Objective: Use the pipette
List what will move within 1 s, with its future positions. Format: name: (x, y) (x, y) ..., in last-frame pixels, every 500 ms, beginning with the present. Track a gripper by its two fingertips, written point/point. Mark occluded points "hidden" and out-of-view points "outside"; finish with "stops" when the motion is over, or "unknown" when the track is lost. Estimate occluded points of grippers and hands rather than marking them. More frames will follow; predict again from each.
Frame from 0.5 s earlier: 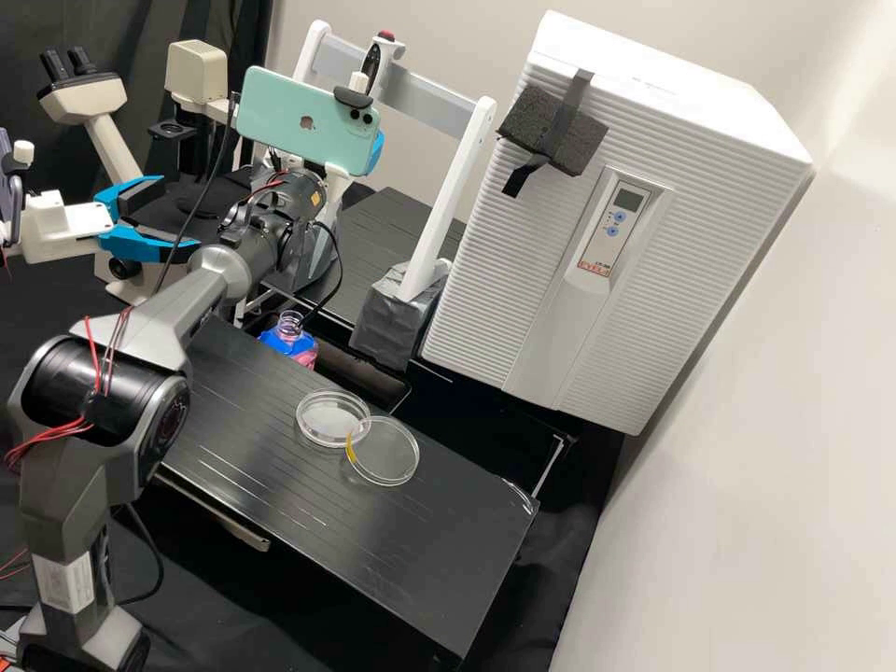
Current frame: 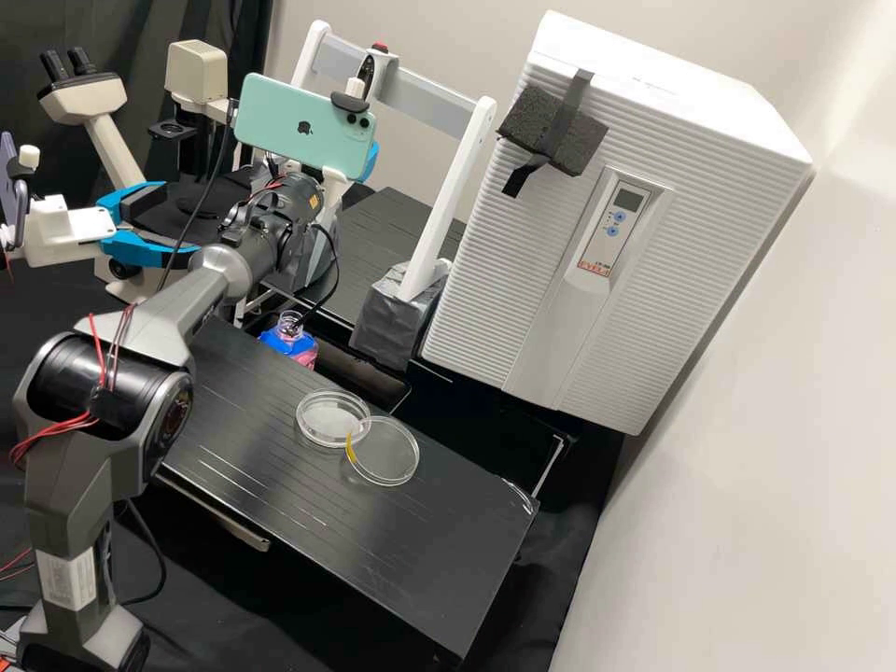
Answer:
robot's right gripper: (376, 143)/(338, 127) (373, 143)/(335, 127) (412, 155)/(306, 109)

